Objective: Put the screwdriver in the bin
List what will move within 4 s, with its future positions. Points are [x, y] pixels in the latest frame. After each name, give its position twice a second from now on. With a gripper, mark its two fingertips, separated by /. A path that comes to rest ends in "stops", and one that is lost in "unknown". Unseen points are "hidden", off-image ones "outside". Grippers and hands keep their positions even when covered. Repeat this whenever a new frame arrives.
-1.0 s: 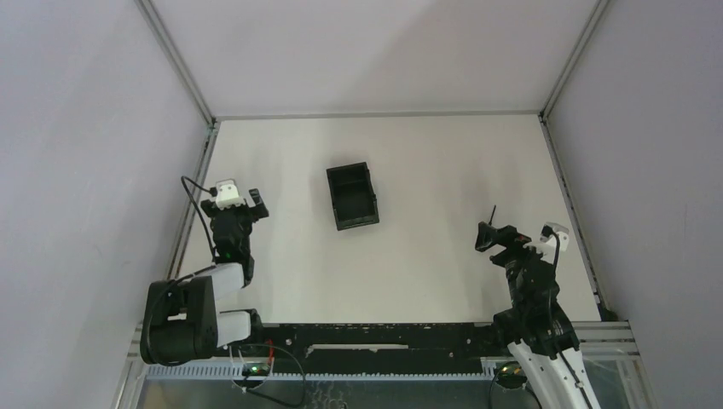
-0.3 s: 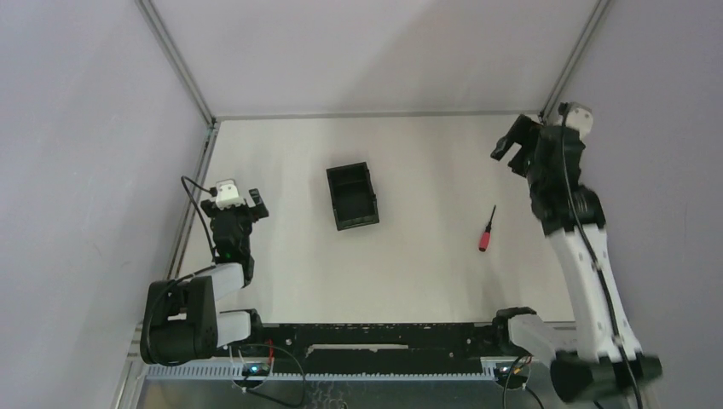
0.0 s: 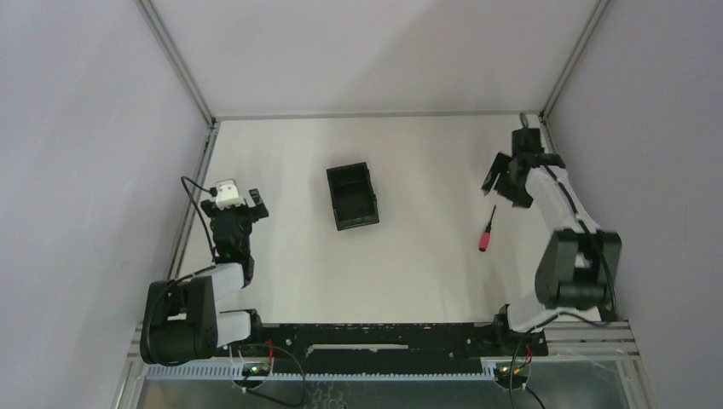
red-handled screwdriver: [487, 230] [487, 230] [490, 213] [446, 169] [365, 171] [356, 194] [353, 204] stops
right gripper: [483, 192]/[514, 206] [481, 228]/[494, 232] [487, 209]/[495, 211] [443, 166]/[451, 167] [361, 170]/[369, 167] [351, 193]/[361, 187] [346, 194]/[372, 184] [375, 182]/[416, 179] [433, 237]/[471, 239]

